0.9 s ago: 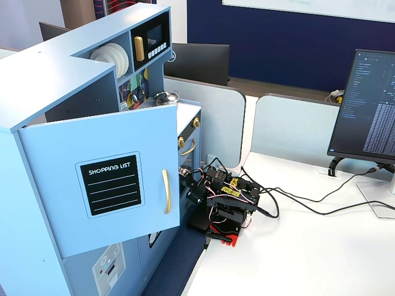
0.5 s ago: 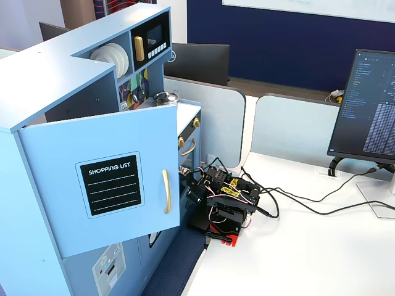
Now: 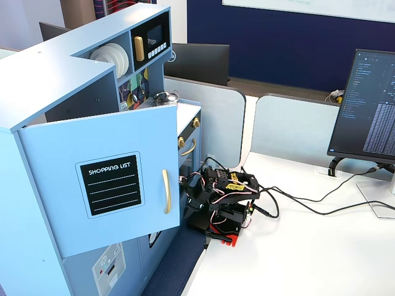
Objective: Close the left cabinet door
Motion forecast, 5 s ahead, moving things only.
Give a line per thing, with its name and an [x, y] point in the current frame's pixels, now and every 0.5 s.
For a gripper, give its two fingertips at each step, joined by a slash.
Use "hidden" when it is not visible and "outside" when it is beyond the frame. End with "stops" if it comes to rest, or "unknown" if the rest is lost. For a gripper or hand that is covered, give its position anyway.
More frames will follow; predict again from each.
light blue cabinet door with shopping list: [107, 178] [107, 178] [106, 177] [105, 175] [104, 173] [85, 162] [82, 161] stops
black robot gripper: [183, 217]/[186, 218] [194, 232]/[204, 234] [180, 235]/[190, 237] [165, 238]/[176, 240] [150, 241]/[162, 243] [120, 195]/[123, 202] [120, 189]/[122, 196] [133, 187]/[135, 194] [168, 196]/[170, 199] [185, 203]/[187, 204] [187, 204]/[189, 205]

